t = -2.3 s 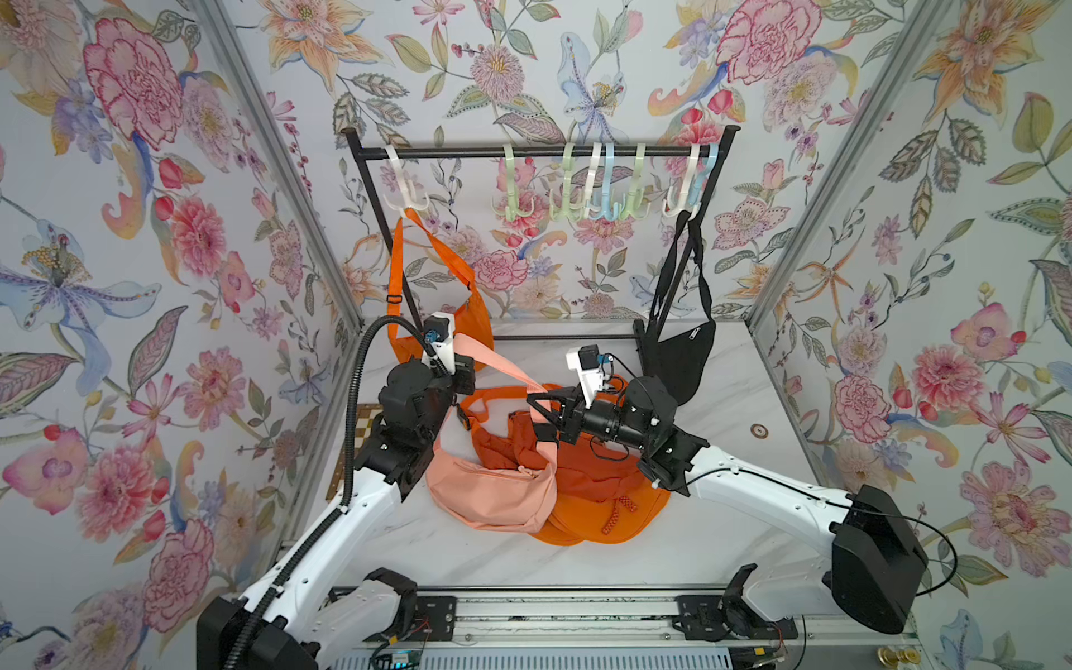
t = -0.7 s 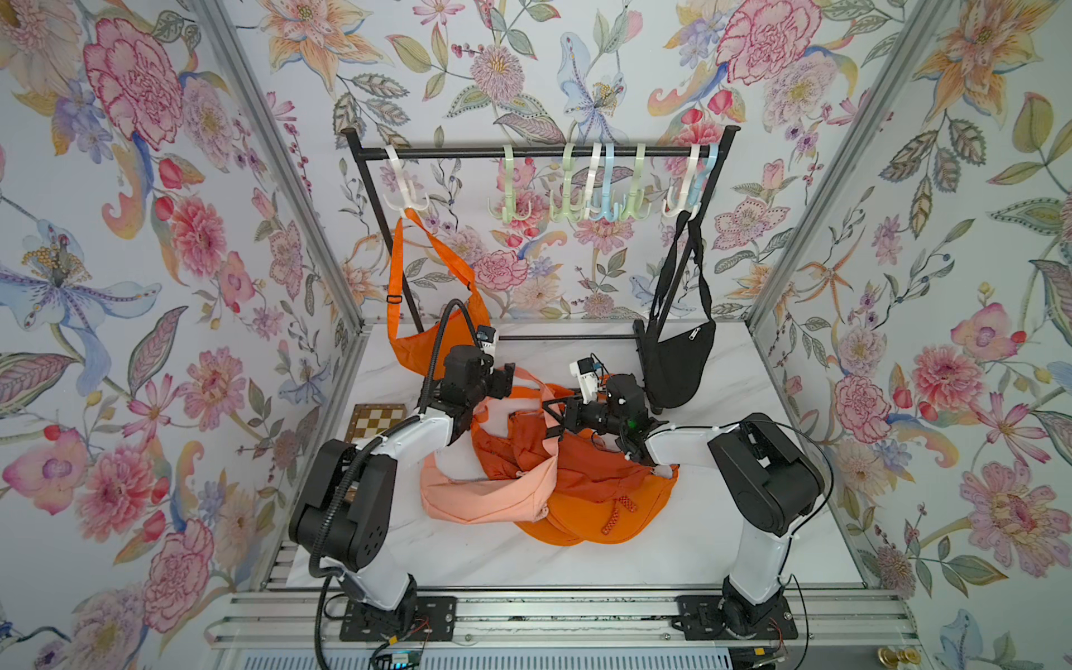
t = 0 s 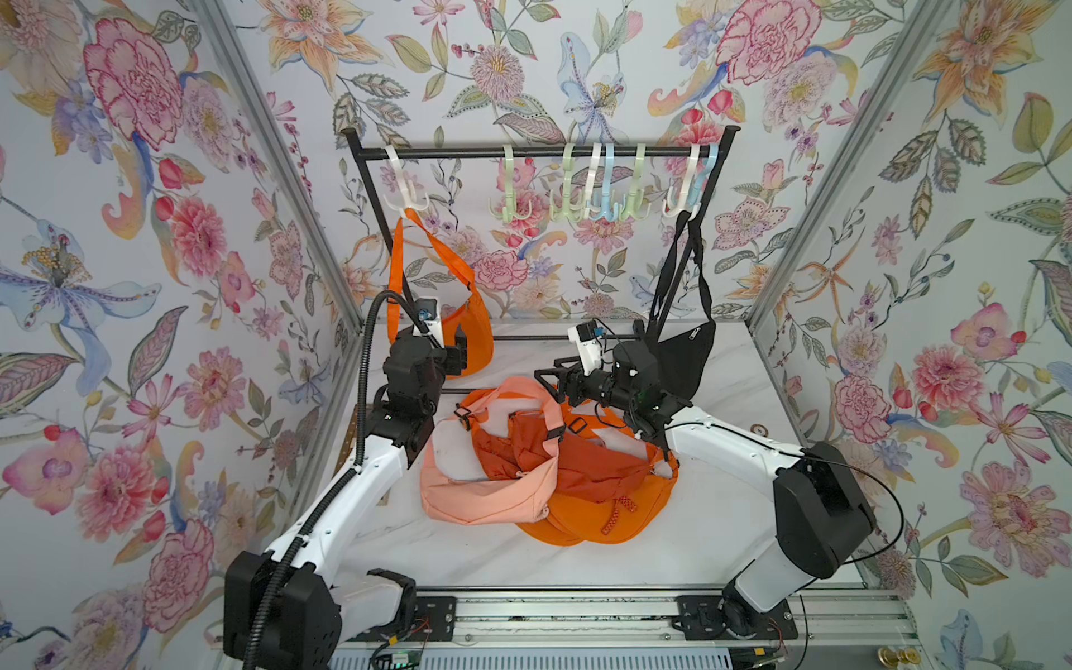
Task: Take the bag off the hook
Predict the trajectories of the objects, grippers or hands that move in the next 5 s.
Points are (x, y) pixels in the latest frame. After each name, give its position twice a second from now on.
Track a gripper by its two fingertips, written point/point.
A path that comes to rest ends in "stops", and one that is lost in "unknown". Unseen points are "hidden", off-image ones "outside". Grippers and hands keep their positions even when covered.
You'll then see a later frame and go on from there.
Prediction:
bright orange sling bag: (439, 322) (439, 322) (439, 322) (440, 322) (443, 324) (446, 325) (449, 327) (459, 320) (507, 316) (534, 314) (512, 324)
white plastic hook: (404, 186) (404, 186) (404, 186) (404, 186) (403, 186) (400, 186) (407, 186) (425, 184) (474, 184) (509, 184) (506, 184)
robot's left gripper: (428, 327)/(463, 325) (373, 278)/(409, 270) (391, 267)/(426, 263) (376, 296)/(409, 289) (370, 280)/(400, 275) (396, 277)/(400, 277) (412, 282)/(416, 282) (470, 267)/(473, 268) (540, 247)/(543, 248) (551, 260)/(554, 261) (509, 248)/(513, 249)
robot's right gripper: (535, 374)/(554, 364) (530, 371)/(551, 355) (527, 374)/(547, 355) (525, 382)/(544, 364) (524, 384)/(542, 366) (523, 385)/(541, 368) (525, 384)/(543, 367) (536, 361)/(553, 347) (543, 328)/(558, 316) (560, 320)/(574, 310) (537, 300)/(554, 285)

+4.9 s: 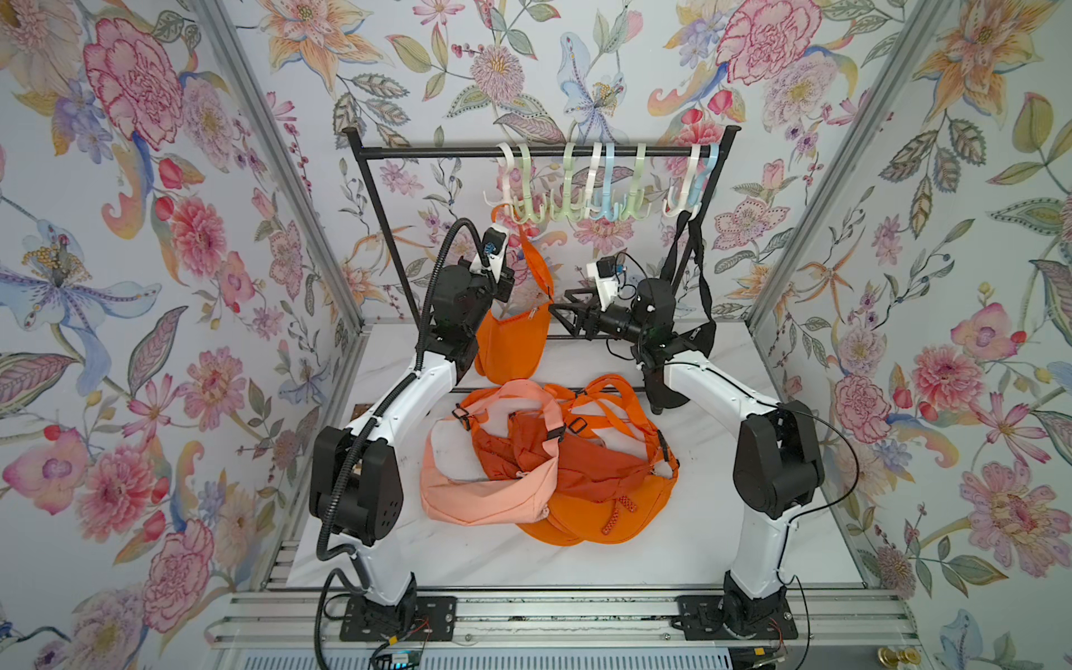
bright orange sling bag: (513, 325) (511, 320) (512, 321) (513, 321) (518, 315) (522, 310) (504, 317) (513, 340) (598, 397) (611, 443) (623, 489)
robot's left gripper: (508, 245)/(511, 247) (510, 252)/(513, 253) (508, 253)/(511, 254) (508, 254)/(511, 255) (507, 251)/(510, 253) (494, 235)/(497, 236) (474, 219)/(477, 220) (461, 233)/(466, 234) (541, 302)/(545, 304) (591, 351)/(595, 355) (597, 397)/(601, 399)
robot's right gripper: (549, 307)/(564, 294) (519, 287)/(540, 271) (520, 274)/(547, 259) (514, 256)/(542, 240) (524, 249)/(525, 249) (539, 228)/(540, 227) (548, 240)/(549, 240) (573, 257)/(573, 256) (670, 317)/(671, 316) (735, 398)/(736, 397) (687, 427)/(688, 427)

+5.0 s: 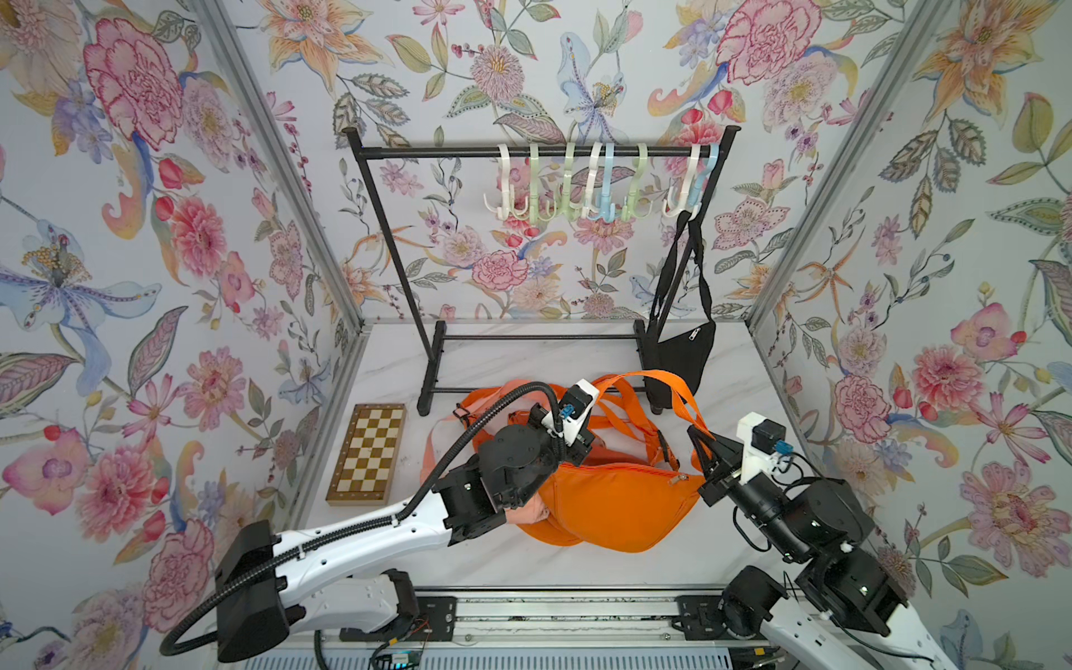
black sling bag: (678, 338) (678, 338) (678, 338) (678, 338) (678, 338) (678, 338) (678, 338) (670, 338) (648, 332) stops
robot's left gripper: (597, 397)/(601, 399) (573, 383)/(576, 384) (552, 381)/(577, 390) (535, 355)/(567, 365) (549, 334)/(581, 346) (619, 308)/(647, 321) (656, 306)/(677, 317) (651, 308)/(652, 308) (628, 279)/(628, 280) (638, 272)/(639, 273) (639, 284)/(640, 284)
robot's right gripper: (687, 427)/(688, 427) (663, 407)/(664, 407) (637, 405)/(663, 403) (645, 381)/(687, 376) (677, 376)/(715, 380) (711, 326)/(735, 339) (712, 297)/(737, 306) (695, 299)/(726, 300) (687, 276)/(719, 270) (674, 285)/(697, 279) (681, 279)/(689, 276)

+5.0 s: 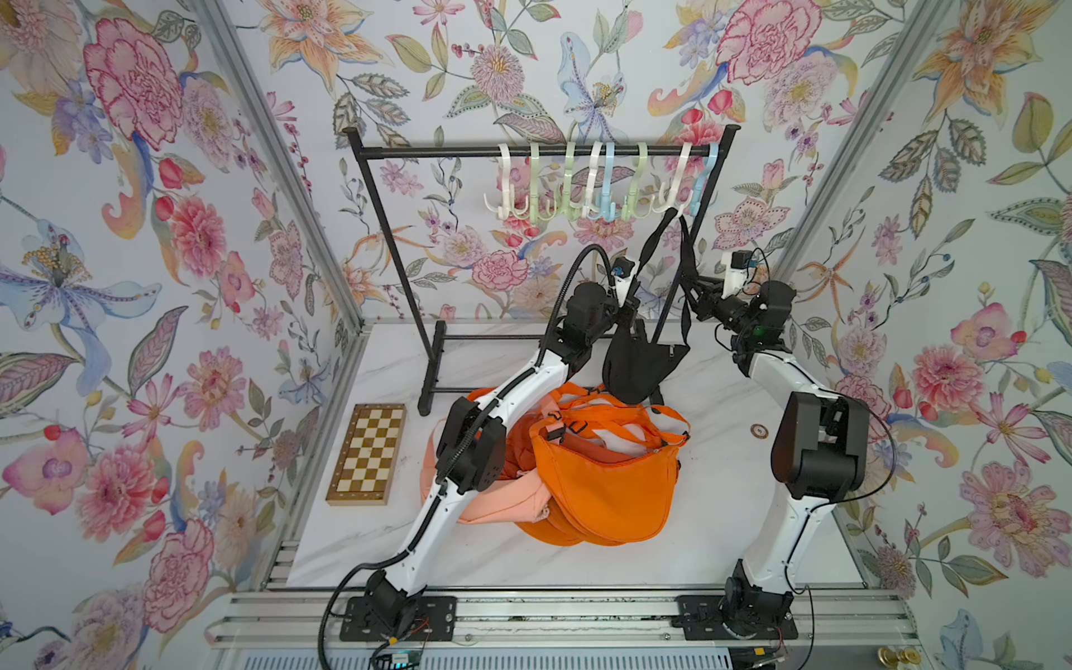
black sling bag: (648, 335) (648, 335) (656, 310) (645, 306) (650, 337) (673, 393) (696, 449) (694, 469) (678, 472) stops
robot's left gripper: (639, 283)/(640, 284) (639, 285)/(639, 285) (640, 259)/(641, 259) (625, 247)/(626, 247) (597, 266)/(598, 267) (614, 340)/(615, 341) (662, 405)/(662, 406) (655, 414)/(655, 415) (630, 401)/(633, 402) (626, 386)/(646, 395) (598, 345)/(624, 356)
robot's right gripper: (681, 279)/(688, 277) (686, 280)/(687, 280) (701, 255)/(701, 254) (710, 243)/(711, 243) (713, 272)/(714, 272) (760, 335)/(761, 334) (833, 388)/(834, 388) (735, 402)/(736, 402) (709, 394)/(710, 394) (683, 384)/(705, 392) (707, 355)/(739, 365)

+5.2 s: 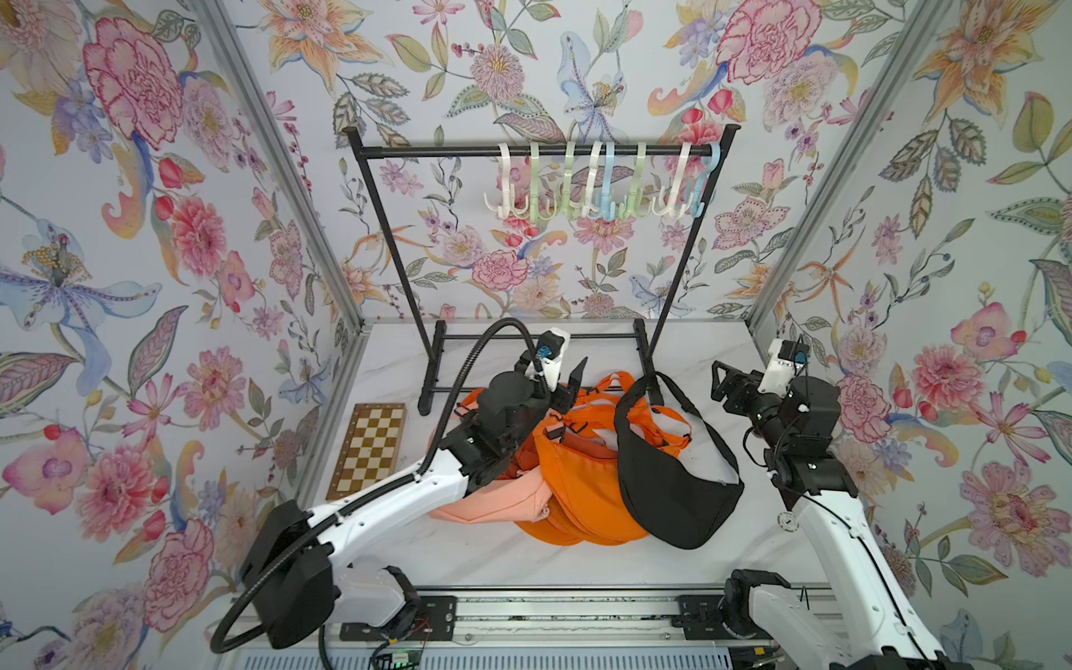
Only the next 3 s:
robot's left gripper: (562, 349)/(590, 361) (446, 417)/(476, 417) (395, 422)/(428, 413) (379, 412)/(420, 401) (388, 433)/(432, 425) (388, 409)/(431, 403) (388, 409)/(431, 403)
robot's right gripper: (715, 364)/(750, 374) (708, 429)/(748, 444) (719, 432)/(761, 450) (712, 410)/(754, 424) (680, 431)/(724, 431) (688, 402)/(731, 403) (685, 407)/(727, 408)

